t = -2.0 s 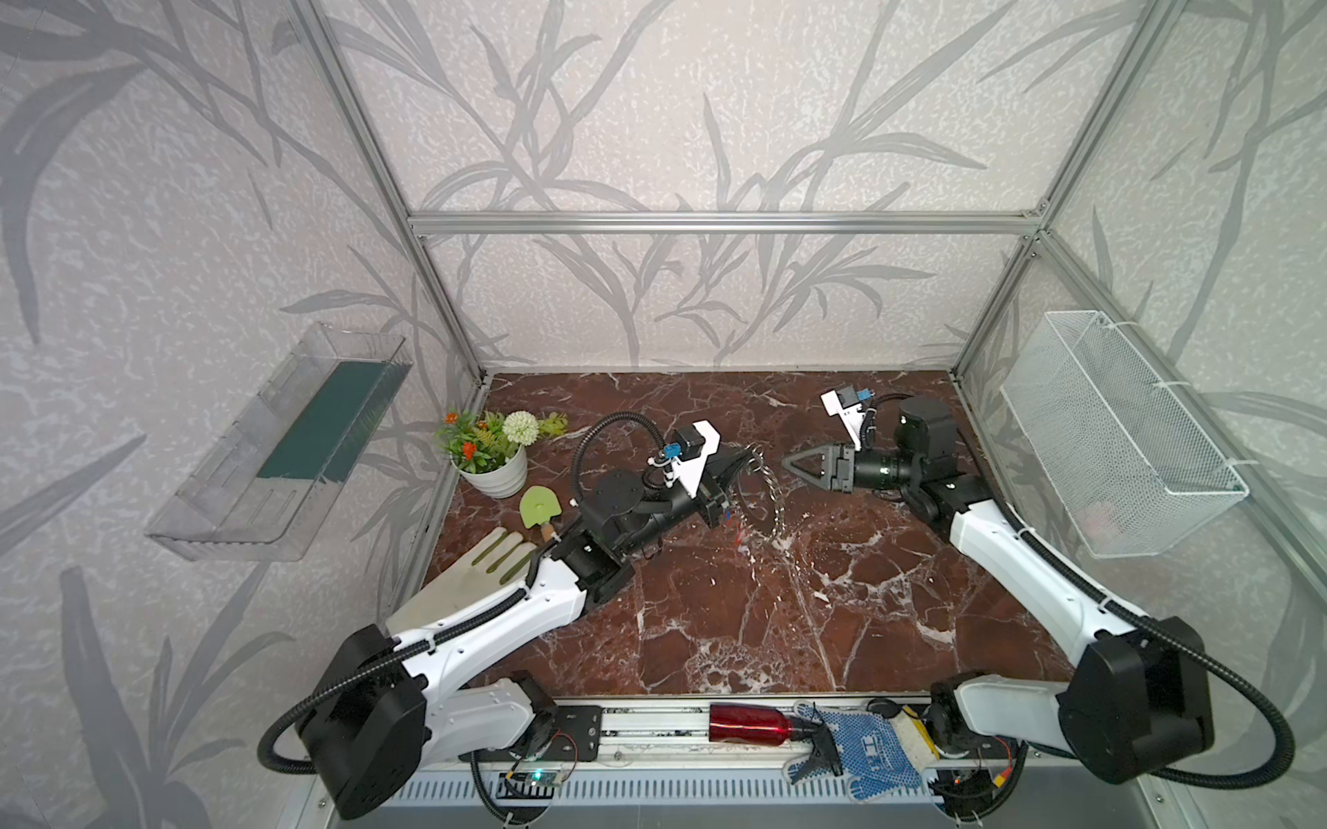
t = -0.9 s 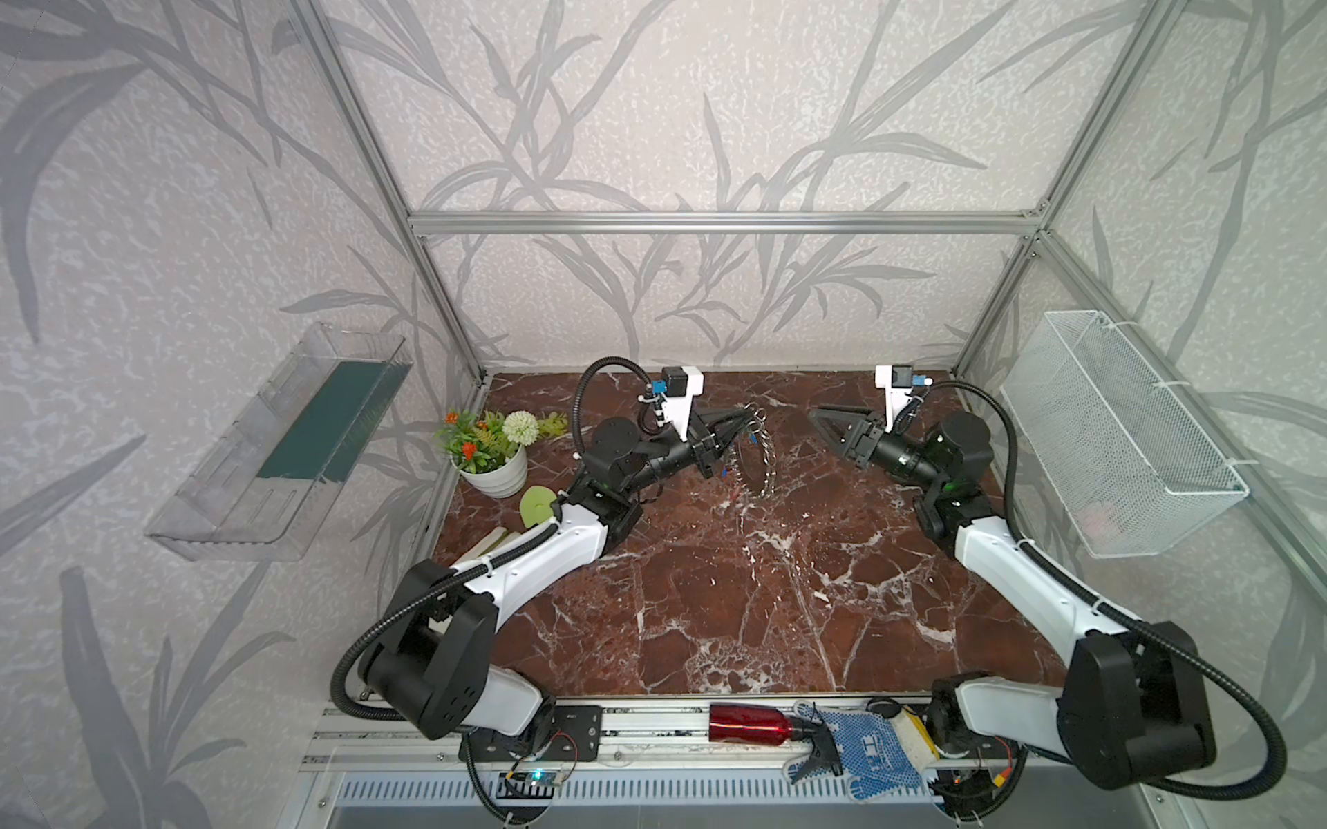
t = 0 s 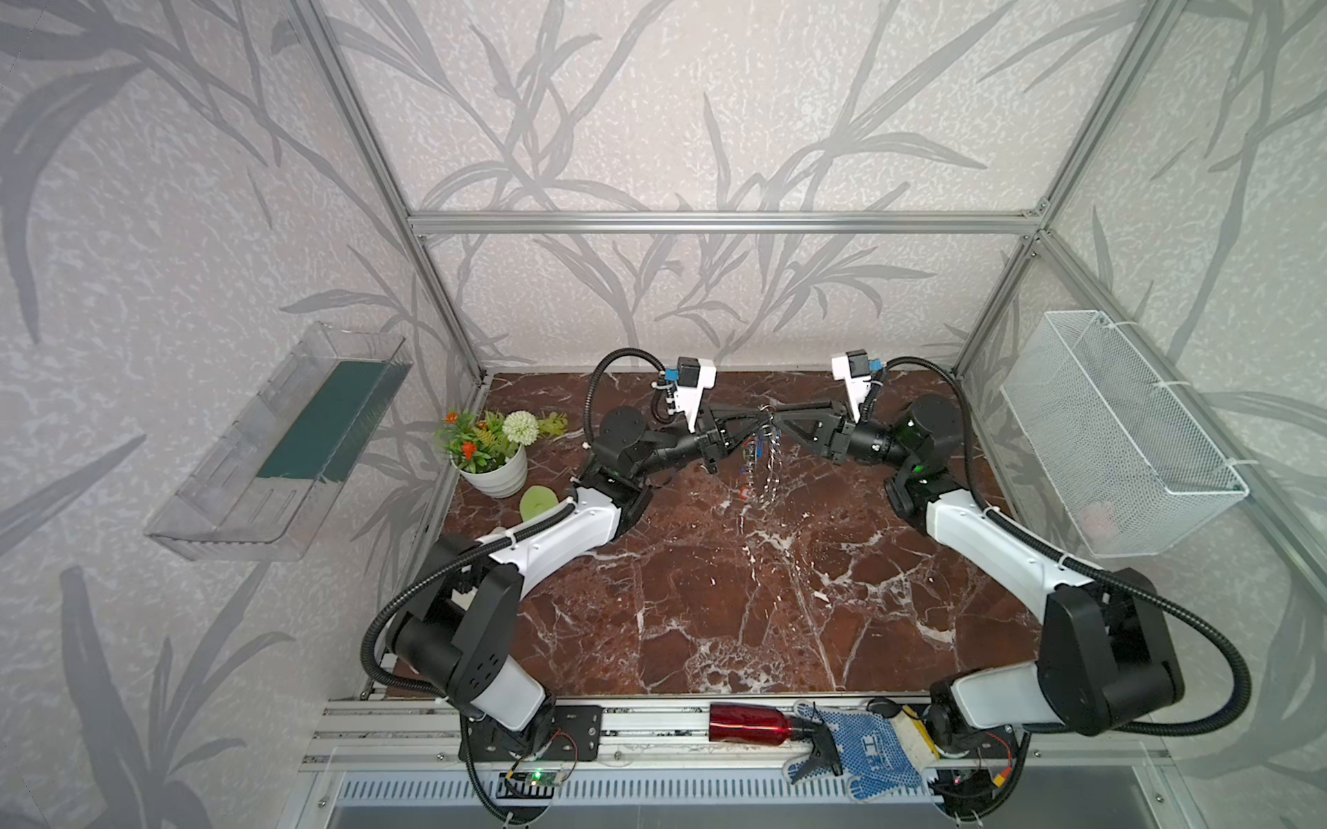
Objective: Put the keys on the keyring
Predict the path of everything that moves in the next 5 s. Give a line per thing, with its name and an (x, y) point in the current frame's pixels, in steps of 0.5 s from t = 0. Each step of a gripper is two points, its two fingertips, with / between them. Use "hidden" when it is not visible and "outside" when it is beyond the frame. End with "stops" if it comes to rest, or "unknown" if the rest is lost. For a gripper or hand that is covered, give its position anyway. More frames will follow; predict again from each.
large metal keyring with coloured keys: (765, 462) (765, 466) (763, 460) (765, 462) (753, 462) (757, 454) (741, 480) (740, 486) (741, 490) (750, 497) (769, 496)
left gripper: (769, 410)/(771, 414) (767, 412)/(769, 417) (769, 412)/(771, 417) (769, 412)/(771, 417) (746, 408)/(746, 423) (726, 410)/(734, 433) (737, 428)/(742, 446) (746, 437)/(746, 447) (748, 443)/(748, 447) (752, 446)/(752, 450) (765, 440)/(766, 445)
right gripper: (773, 408)/(775, 419) (769, 410)/(773, 421) (767, 410)/(769, 421) (767, 412)/(769, 421) (765, 419)/(765, 425) (763, 423)/(763, 429) (748, 438)/(748, 444) (745, 441)/(745, 448) (749, 439)/(748, 447) (761, 427)/(760, 441) (773, 418)/(773, 431)

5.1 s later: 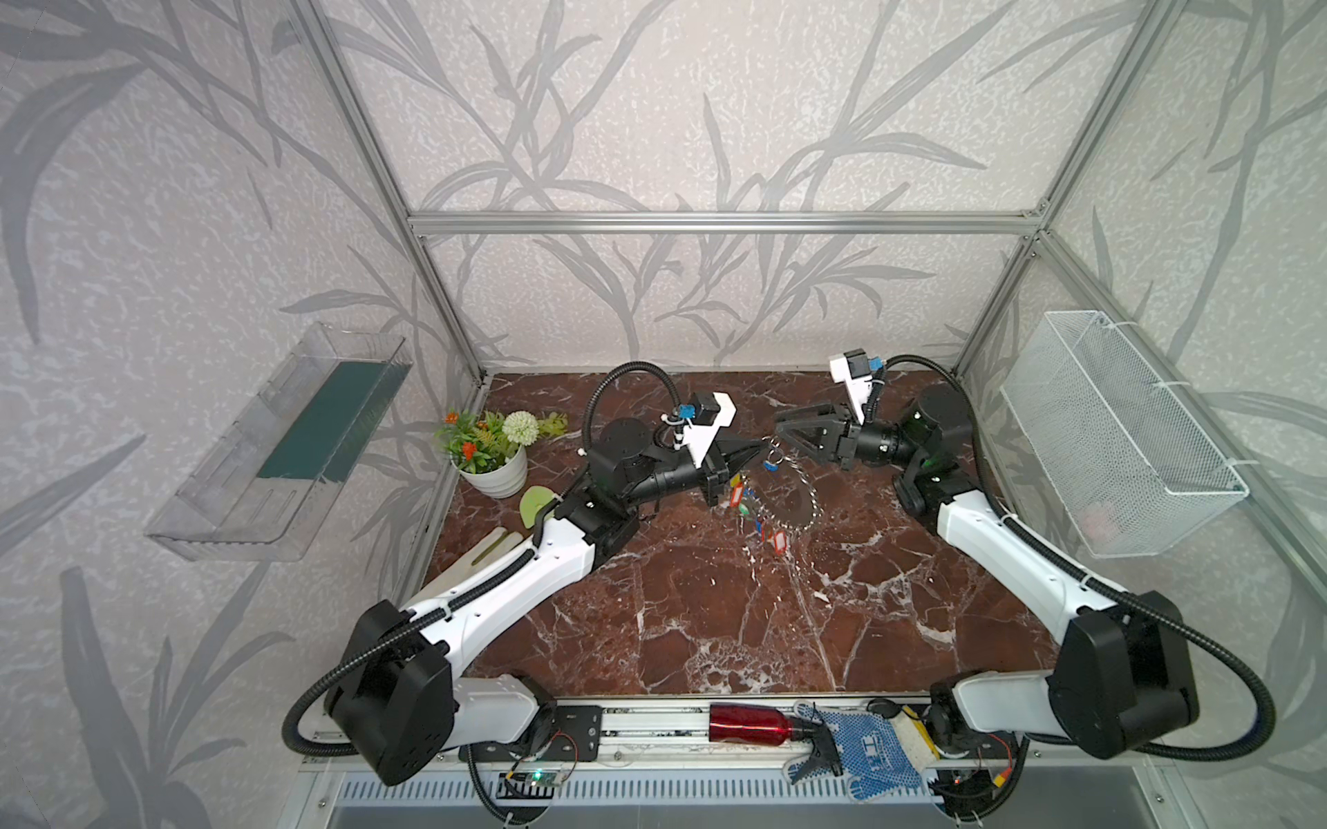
large metal keyring with coloured keys: (773, 495) (770, 482) (769, 474) (767, 473) (759, 475) (757, 475) (770, 472) (766, 467) stops

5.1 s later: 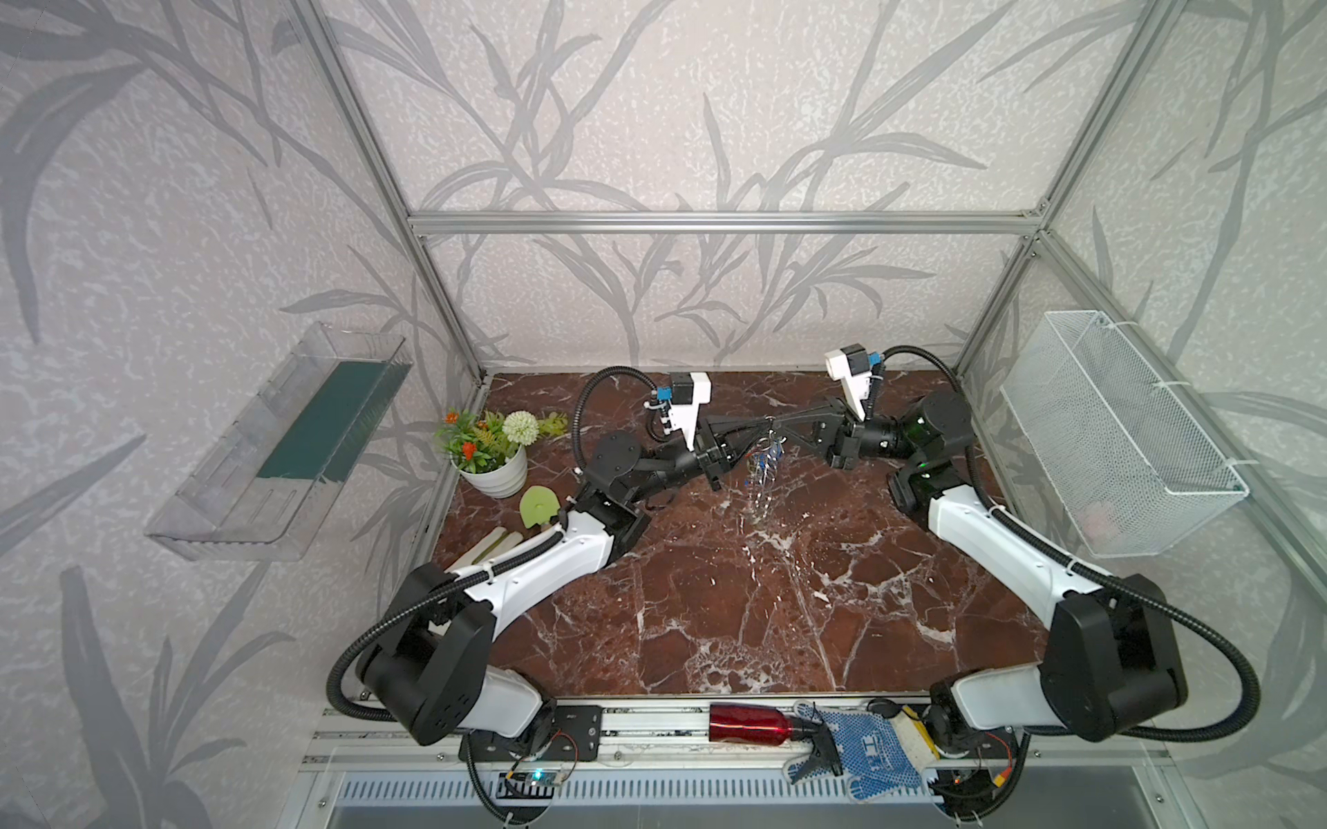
large metal keyring with coloured keys: (765, 460) (757, 474) (749, 487) (747, 496) (749, 496) (751, 495) (751, 490) (756, 484) (758, 477) stops
left gripper: (771, 421)/(773, 425) (728, 413)/(736, 431) (725, 435)/(738, 459) (741, 448)/(745, 461) (749, 452)/(749, 457) (750, 452)/(750, 457) (749, 454)/(749, 458) (753, 443)/(754, 447) (760, 429)/(762, 433) stops
right gripper: (767, 419)/(769, 427) (761, 431)/(761, 437) (752, 449)/(752, 455) (751, 452)/(751, 458) (751, 451)/(751, 457) (760, 441)/(758, 450) (774, 426)/(771, 439) (779, 417)/(776, 430) stops

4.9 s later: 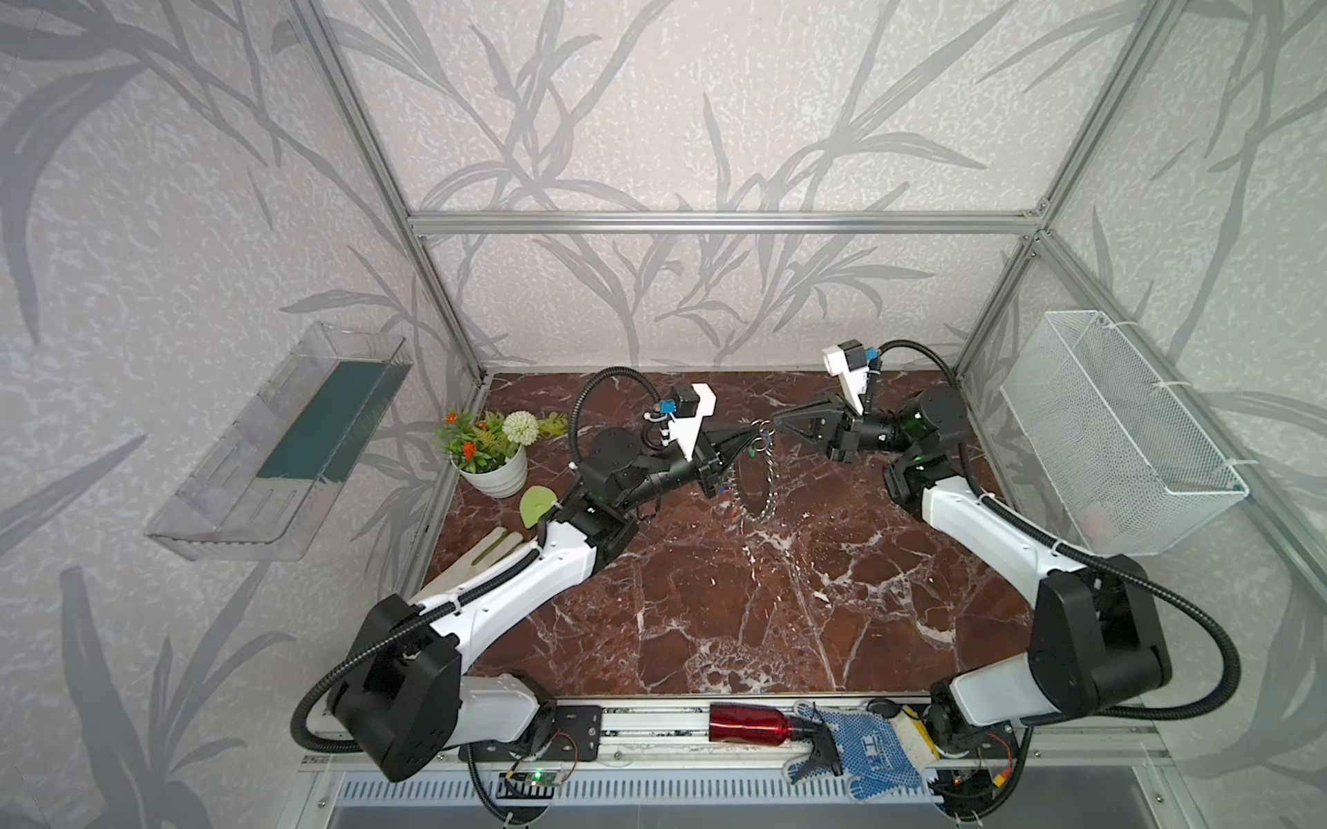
left gripper: (761, 425)/(763, 429) (761, 425)/(763, 429) (758, 418)/(760, 422) (754, 416)/(756, 420) (753, 415)/(755, 420) (754, 418)/(756, 422) (755, 420)/(757, 424) (755, 421)/(757, 425) (755, 421)/(757, 425) (741, 421)/(746, 430) (714, 422)/(725, 442)
right gripper: (769, 414)/(769, 425) (767, 417)/(769, 425) (764, 417)/(765, 427) (760, 418)/(761, 428) (758, 416)/(760, 428) (757, 411)/(759, 424) (759, 408)/(761, 422) (759, 410)/(761, 421) (756, 413)/(758, 422) (753, 421)/(755, 428) (750, 435)/(750, 441)

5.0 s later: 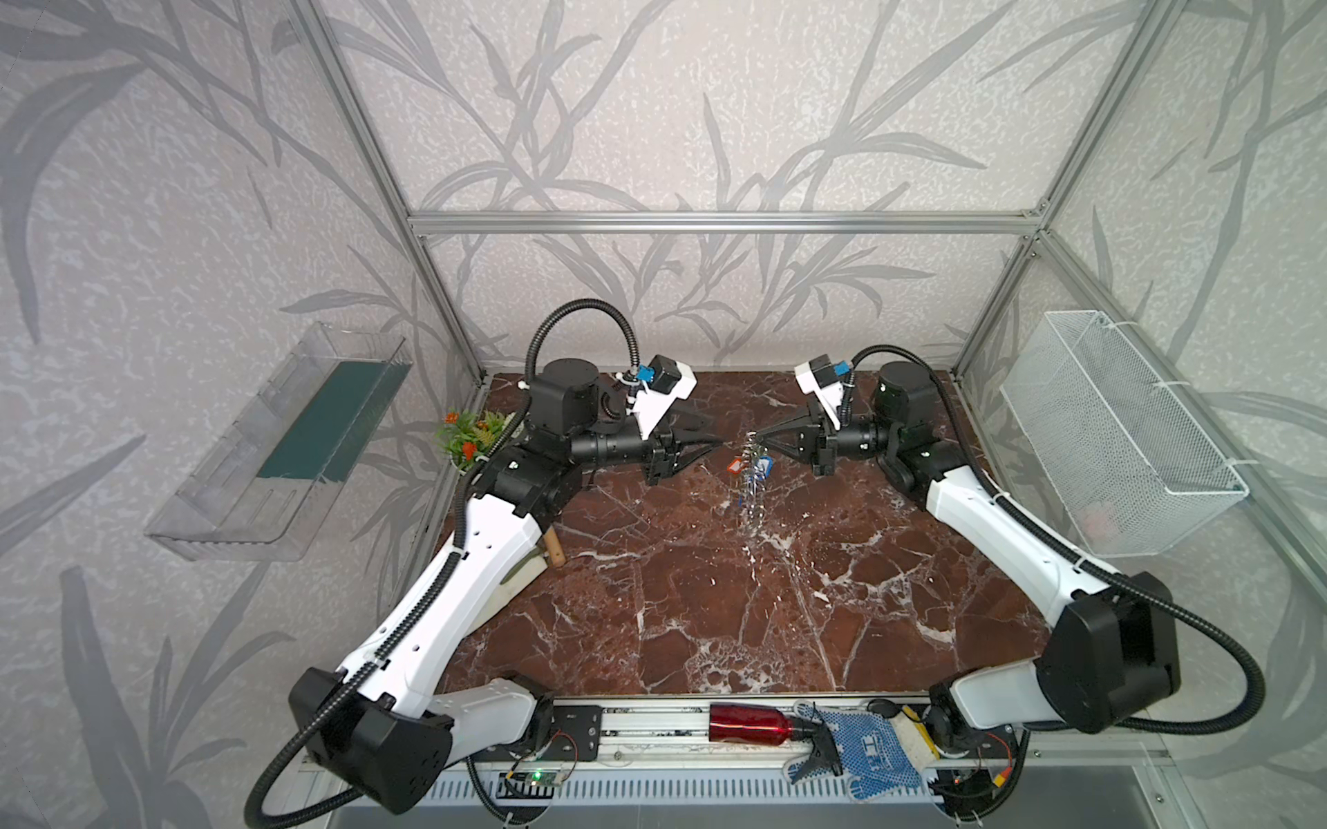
large metal keyring with coloured keys: (753, 477) (734, 506) (739, 502) (744, 500) (729, 507) (745, 498) (748, 484) (746, 475) stops
left gripper: (713, 421)/(724, 441) (730, 437)/(738, 456) (737, 446)/(740, 458) (742, 453)/(742, 458) (742, 458)/(742, 462) (744, 446)/(746, 451) (748, 430)/(750, 434) (746, 424)/(748, 428) stops
right gripper: (751, 433)/(751, 439) (740, 454)/(740, 460) (742, 454)/(742, 460) (744, 454)/(744, 460) (756, 433)/(760, 450) (772, 416)/(773, 434) (753, 420)/(756, 436) stops

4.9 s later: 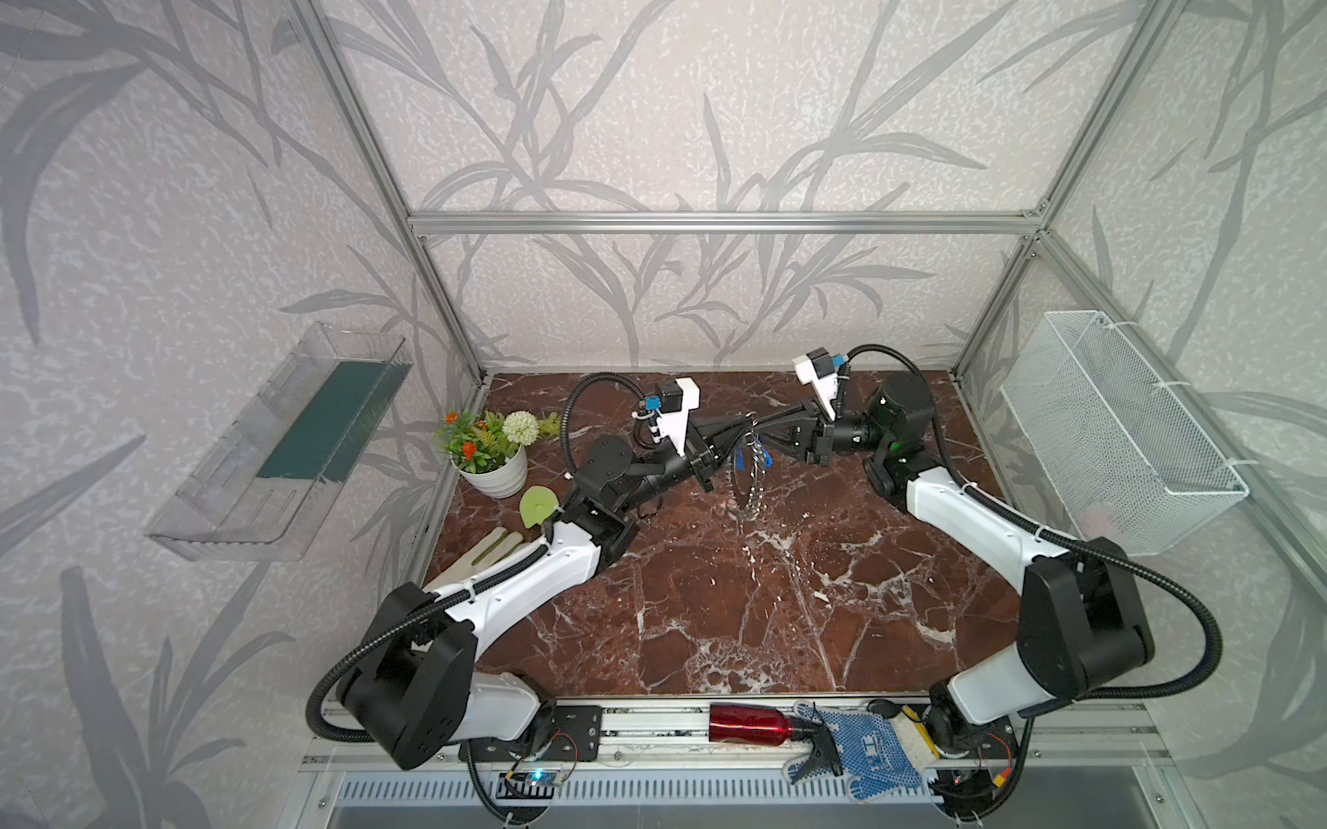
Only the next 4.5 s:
large metal keyring with coloured keys: (751, 468) (749, 464) (751, 467) (751, 468) (750, 471) (754, 468) (754, 469) (743, 481) (731, 493) (728, 514)
left gripper: (751, 417)/(753, 421) (751, 414)/(753, 419) (753, 417)/(755, 421) (754, 420)/(756, 424) (755, 423)/(757, 427) (755, 423)/(757, 427) (751, 424)/(754, 430) (736, 429)/(742, 441) (720, 434)/(730, 452) (717, 441)/(730, 464)
right gripper: (755, 419)/(755, 433) (763, 410)/(765, 423) (772, 409)/(772, 422) (768, 410)/(768, 426) (757, 416)/(761, 429) (752, 419)/(756, 429) (749, 422)/(753, 432) (742, 435)/(745, 443) (734, 448)/(737, 454) (734, 460)/(736, 466)

